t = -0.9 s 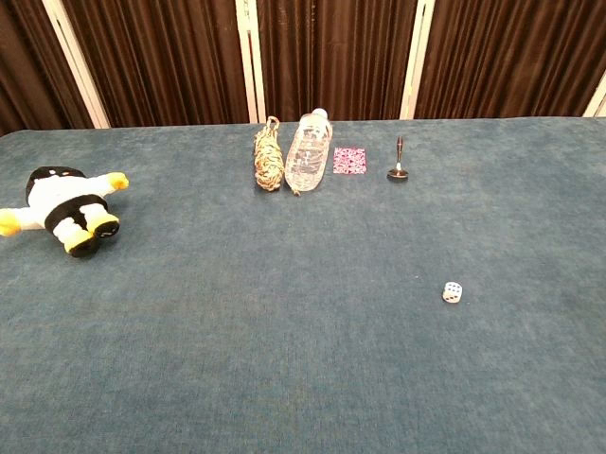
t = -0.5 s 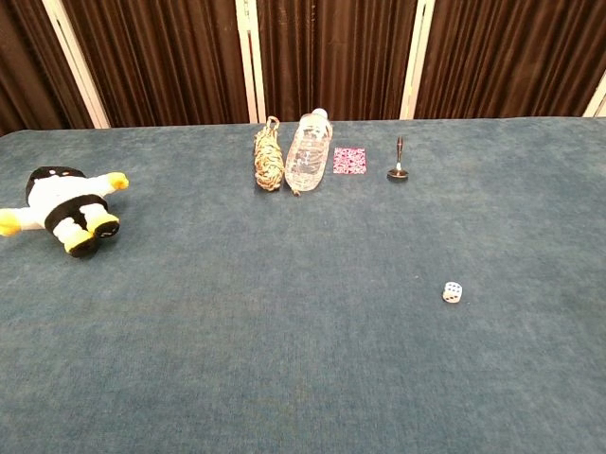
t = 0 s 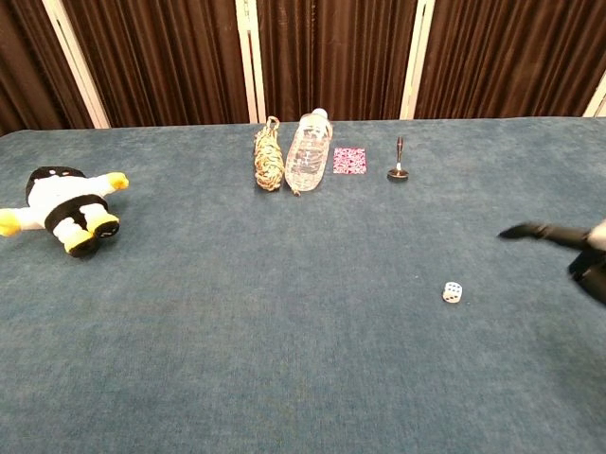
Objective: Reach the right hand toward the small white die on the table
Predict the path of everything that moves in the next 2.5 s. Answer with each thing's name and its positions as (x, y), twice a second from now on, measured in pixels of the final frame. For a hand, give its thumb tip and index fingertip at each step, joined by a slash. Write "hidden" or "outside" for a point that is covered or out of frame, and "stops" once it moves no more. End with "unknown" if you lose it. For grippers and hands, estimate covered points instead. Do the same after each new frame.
small white die: (453, 292) (453, 292) (453, 292) (455, 287) (457, 281) (457, 281)
silver and black robot hand: (578, 261)/(500, 236) (545, 287)/(472, 267) (526, 300)/(457, 285) (534, 295)/(466, 280) (559, 257)/(490, 239) (580, 209)/(507, 186)

